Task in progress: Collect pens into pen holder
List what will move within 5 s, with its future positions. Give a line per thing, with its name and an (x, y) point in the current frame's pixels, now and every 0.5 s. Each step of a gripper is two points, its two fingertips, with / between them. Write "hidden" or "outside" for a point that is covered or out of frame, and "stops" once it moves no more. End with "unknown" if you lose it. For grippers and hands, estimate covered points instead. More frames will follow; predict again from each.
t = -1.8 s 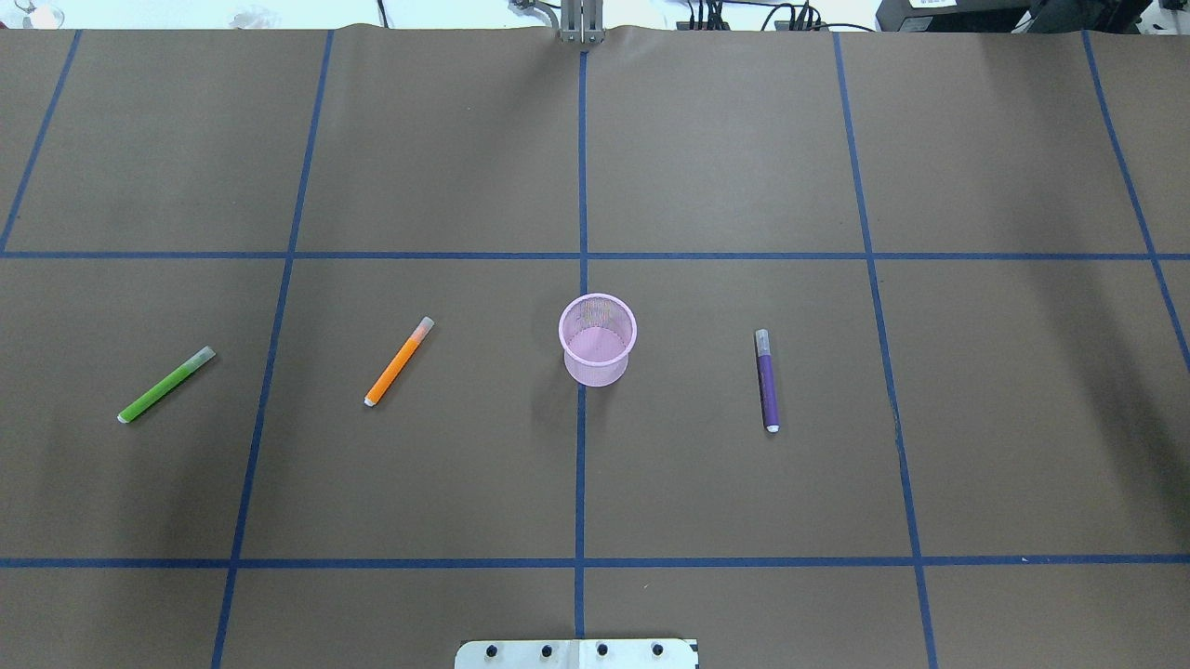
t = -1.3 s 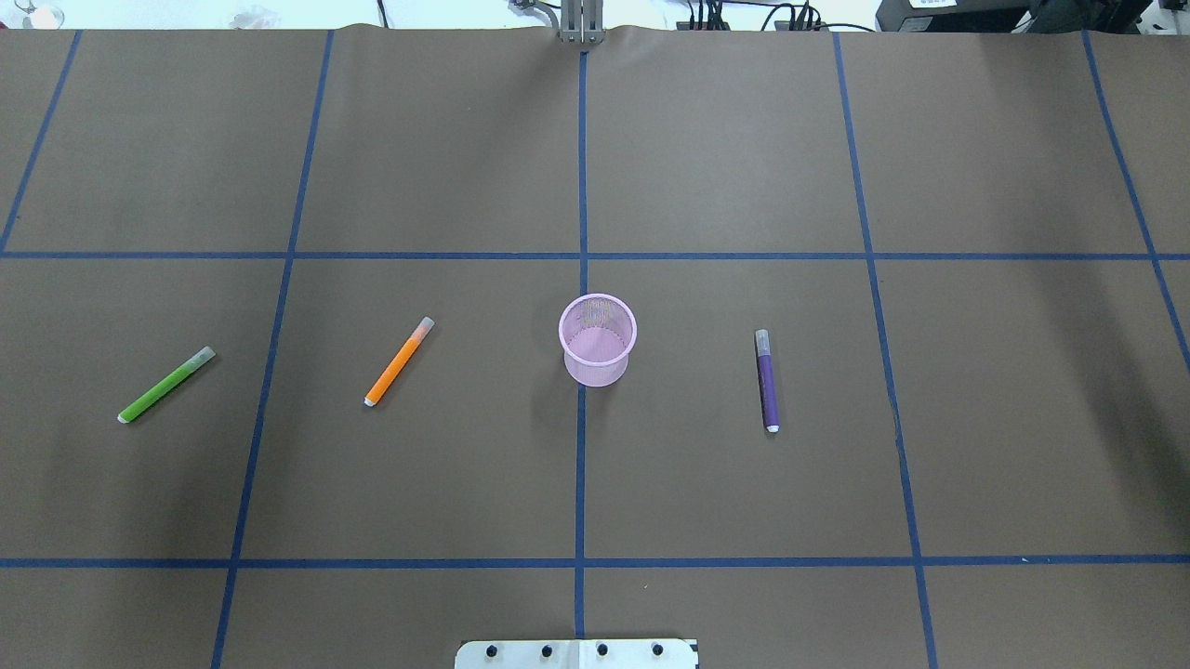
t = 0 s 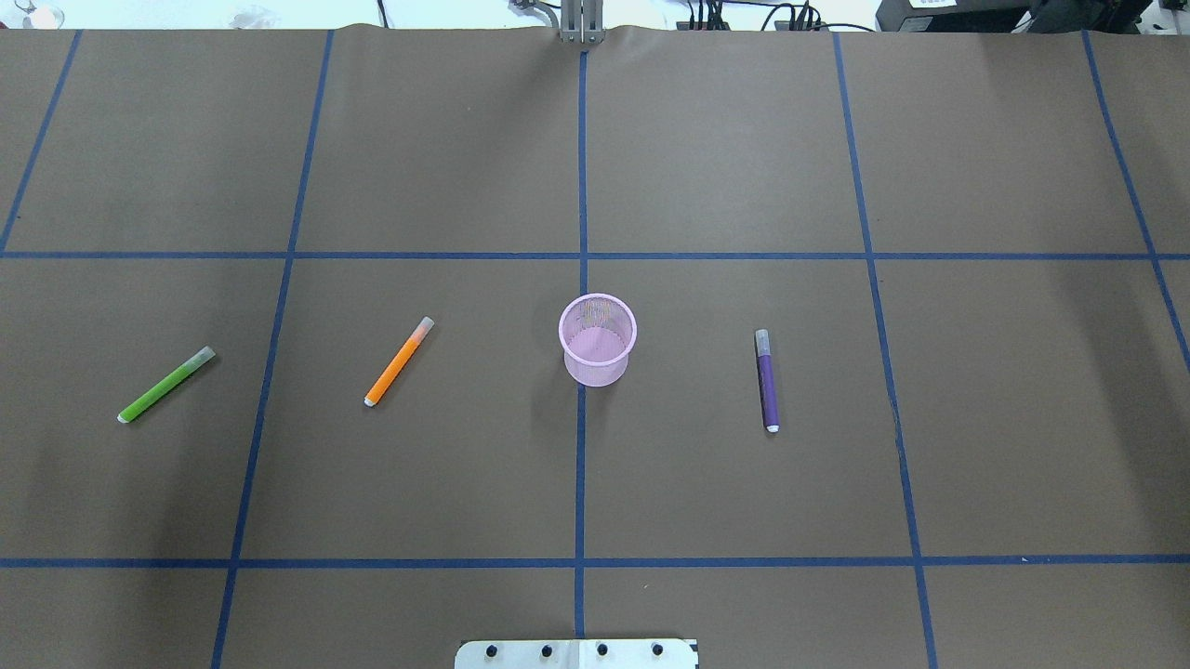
yellow pen: hidden hidden hidden hidden hidden hidden hidden hidden hidden (1093, 242) (922, 239)
robot's right gripper: outside outside outside outside outside outside outside outside outside (1174, 227)/(1187, 229) (924, 211)/(935, 217)

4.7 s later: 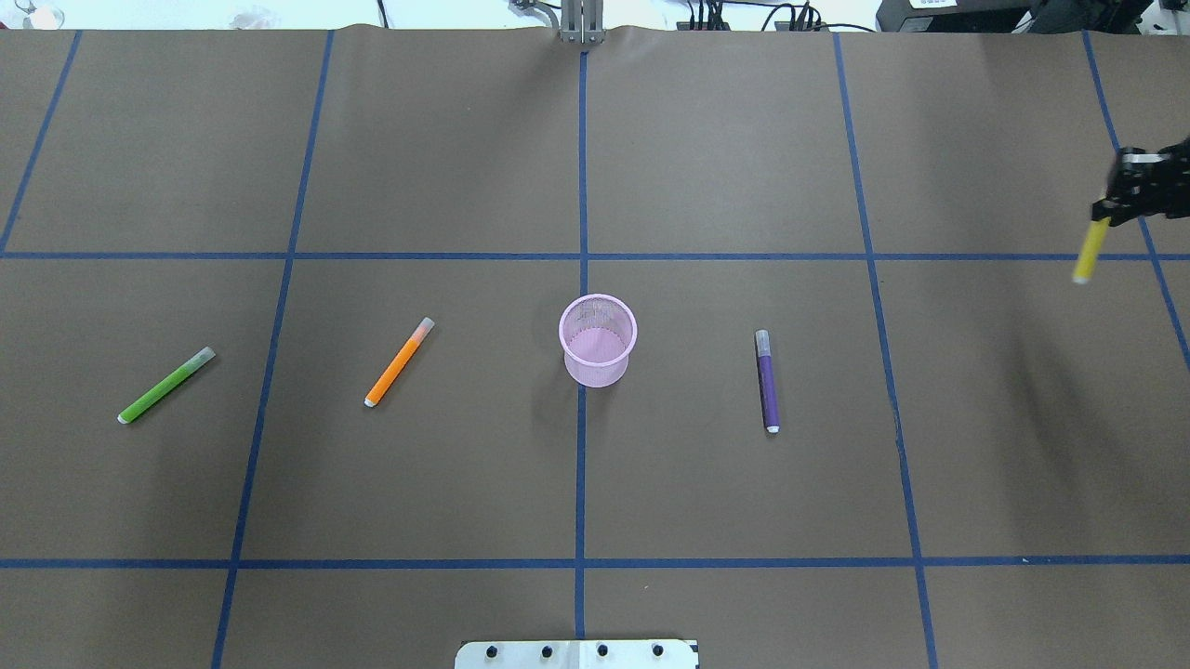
yellow pen: (1093, 242) (847, 241) (659, 264) (620, 271) (614, 299) (604, 331) stops
robot's left gripper: outside outside/(10, 252) outside/(19, 253) outside/(22, 250) outside/(23, 247) outside/(47, 226) (116, 240)/(172, 270) (109, 254)/(151, 301) (130, 323)/(164, 358) (154, 338)/(197, 385) (160, 345)/(196, 391)
robot's right gripper: (1101, 216)/(1114, 219) (839, 216)/(851, 223) (670, 240)/(681, 248) (626, 251)/(638, 258) (620, 269)/(633, 276) (596, 262)/(662, 296) (721, 224)/(796, 255) (864, 208)/(942, 223) (892, 214)/(970, 227) (898, 220)/(976, 233) (899, 223)/(975, 236)

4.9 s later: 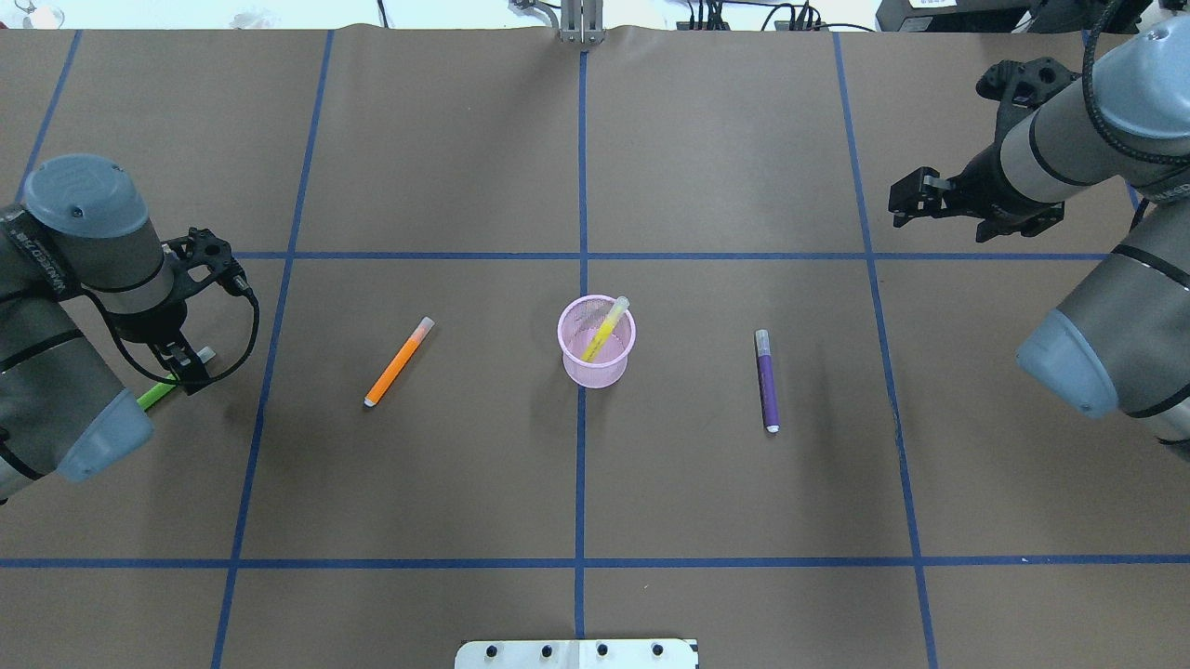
green pen: (166, 385) (166, 385) (166, 385) (166, 385) (180, 373) (300, 332) (453, 282) (566, 264) (594, 290) (603, 294) (604, 310)
robot's left gripper: (159, 344)/(196, 390) (160, 356)/(192, 396) (165, 368)/(185, 393) (170, 378)/(176, 386) (179, 369)/(185, 377) (283, 306)/(292, 314) (452, 264)/(462, 273) (565, 254)/(574, 263) (595, 282)/(605, 291) (601, 290)/(611, 298) (604, 283)/(615, 293)

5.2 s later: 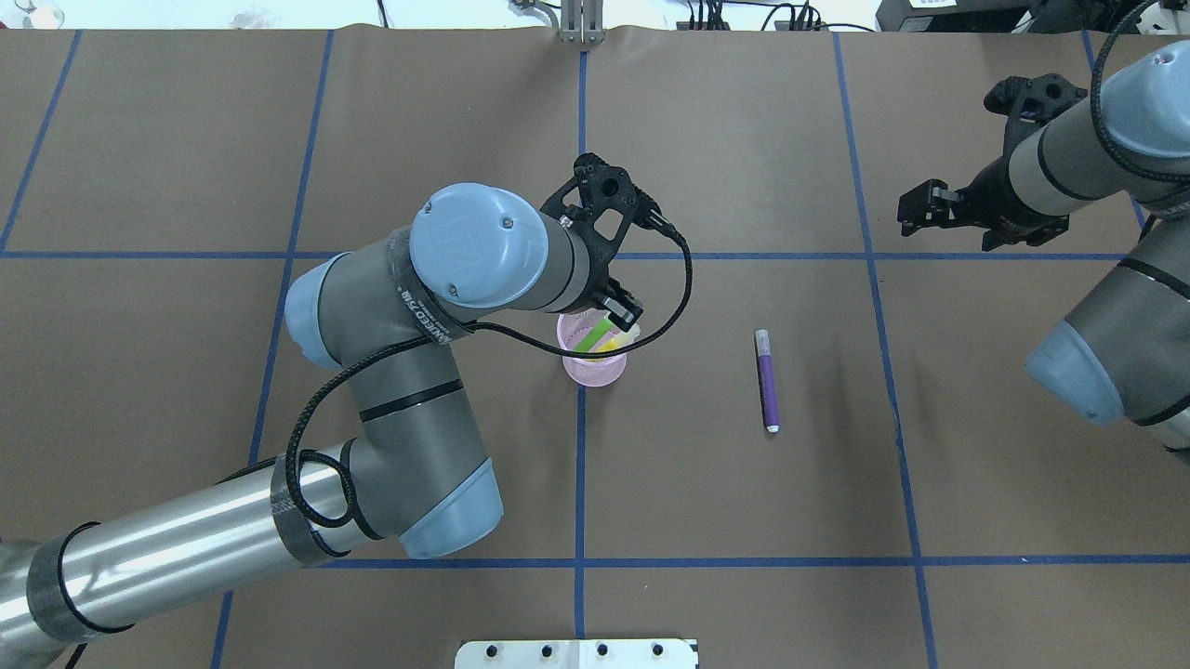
robot's left gripper: (596, 274)/(620, 294) (555, 237)/(607, 261) (430, 226)/(483, 242) (393, 235)/(447, 252) (389, 238)/(444, 254) (379, 243)/(435, 259) stops
robot's right gripper: (906, 230)/(980, 243) (877, 236)/(949, 248) (799, 299)/(868, 313) (773, 338)/(842, 350) (748, 368)/(819, 375) (745, 367)/(815, 373) (738, 361)/(805, 366) (740, 361)/(798, 365) (749, 365)/(782, 368) stops

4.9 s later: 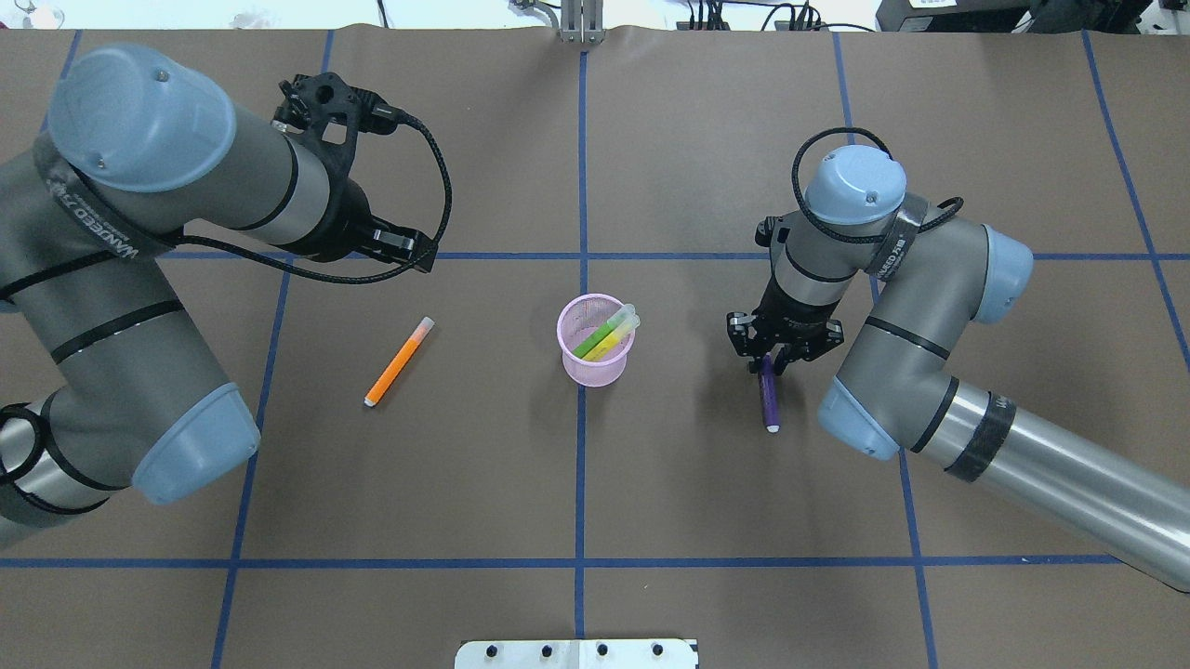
purple pen: (766, 381) (761, 374) (740, 332) (720, 291) (674, 261) hidden hidden hidden hidden (597, 325) (597, 325)
robot's left gripper: (371, 246)/(426, 262) (371, 246)/(427, 263) (371, 246)/(427, 262) (370, 248)/(425, 265) (327, 264)/(380, 281) (290, 260)/(345, 277) (280, 258)/(337, 275) (279, 259)/(336, 276) (292, 251)/(349, 266) (338, 264)/(392, 286) (384, 312)/(420, 335)
robot's right gripper: (752, 369)/(776, 371) (757, 370)/(769, 371) (737, 319)/(750, 322) (720, 268)/(733, 272) (677, 232)/(690, 238) (632, 235)/(644, 243) (612, 278)/(623, 286) (604, 292)/(619, 302) (593, 266)/(652, 298) (739, 199)/(818, 224) (877, 169)/(960, 183)

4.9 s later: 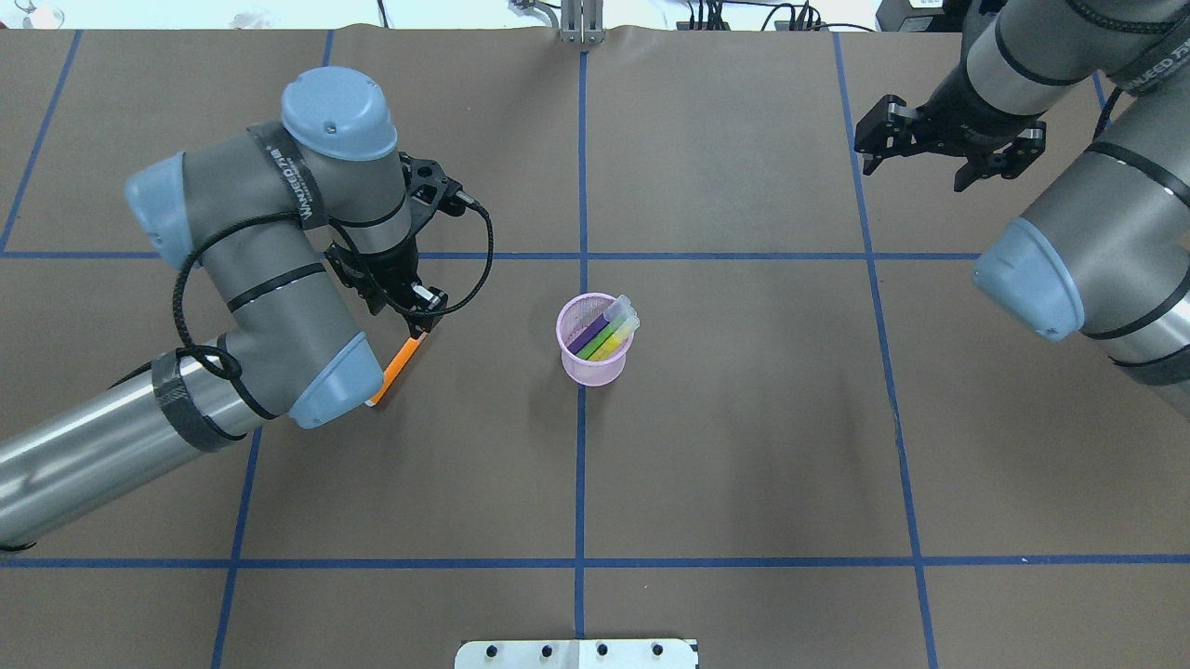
robot's left gripper: (381, 311)/(418, 333) (382, 314)/(417, 341) (378, 316)/(425, 354) (387, 325)/(420, 352) (389, 333)/(421, 359) (391, 336)/(420, 360) (391, 338)/(418, 360) (392, 340)/(415, 360) (392, 343)/(412, 359) (398, 348)/(408, 356) (420, 320)/(429, 327)
robot's right gripper: (870, 170)/(953, 184) (912, 168)/(995, 180) (921, 167)/(1003, 180) stops

